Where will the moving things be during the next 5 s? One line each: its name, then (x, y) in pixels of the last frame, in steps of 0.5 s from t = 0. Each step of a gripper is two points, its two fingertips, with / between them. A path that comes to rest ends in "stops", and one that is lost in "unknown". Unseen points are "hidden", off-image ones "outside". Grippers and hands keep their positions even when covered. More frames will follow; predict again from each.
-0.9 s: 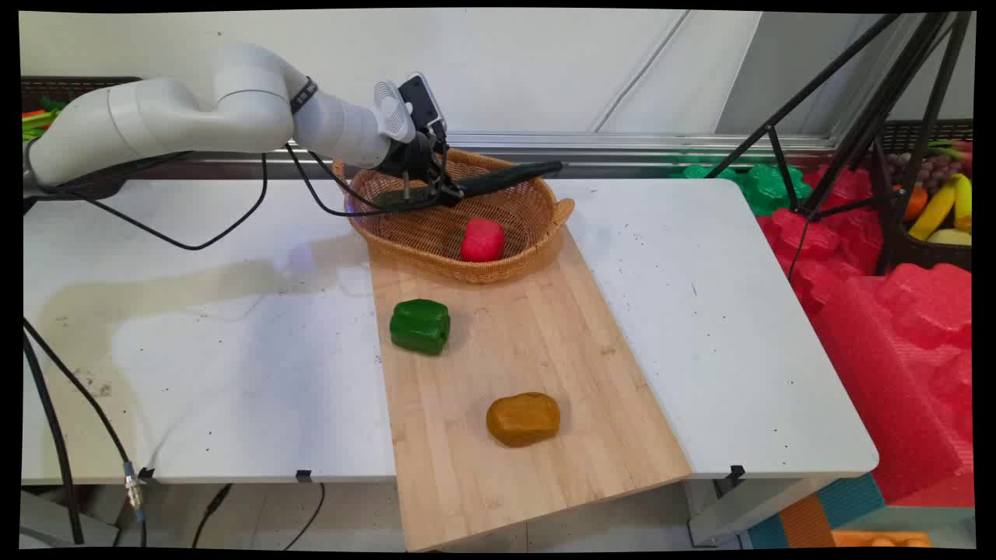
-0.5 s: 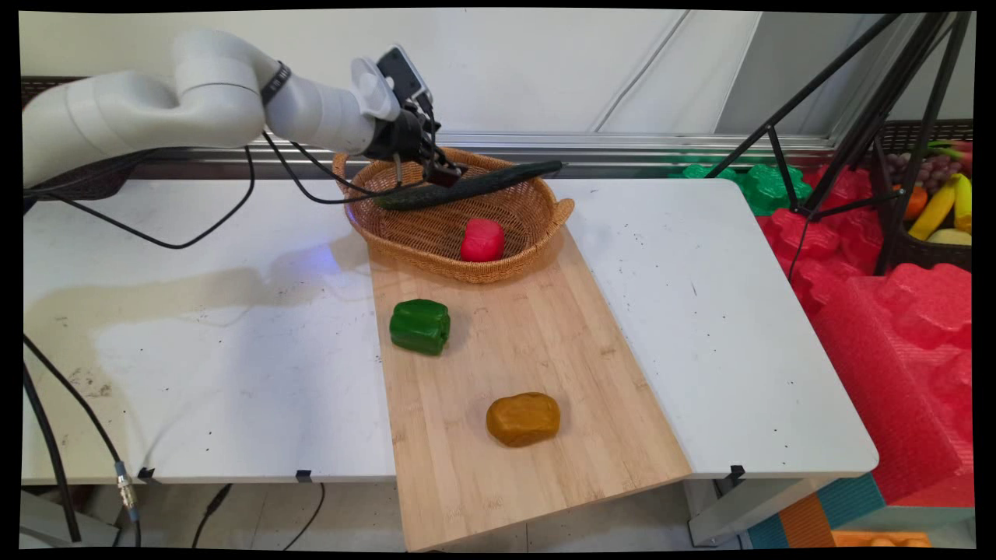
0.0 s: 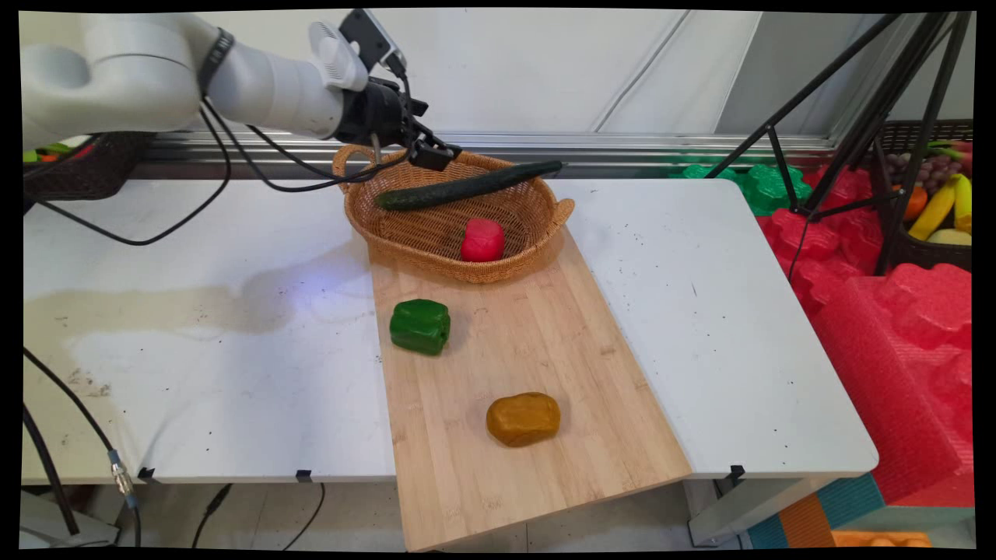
brown potato: (523, 418) (523, 418) (523, 418) (523, 418) (523, 418) (523, 418) (523, 402) (522, 372) (521, 342) (484, 275) (434, 202)
black robot gripper: (459, 151)/(426, 107) (445, 199)/(423, 145) (456, 277)/(438, 212) (478, 355)/(462, 281) (510, 414)/(497, 339) (522, 442)/(511, 370) (523, 435)/(512, 368) (520, 402)/(509, 344) (517, 368)/(507, 319) (481, 300)/(468, 254) (434, 226)/(419, 183)

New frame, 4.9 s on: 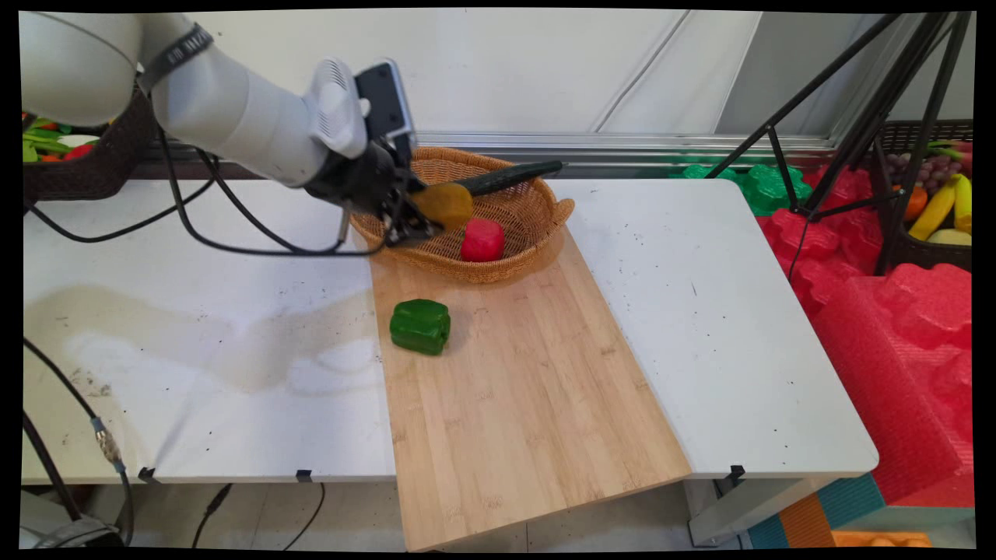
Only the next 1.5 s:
brown potato: (439, 204) (406, 189) (403, 198) (401, 213)
black robot gripper: (439, 229)/(423, 185) (406, 211)/(395, 173) (405, 220)/(396, 182) (409, 233)/(400, 196)

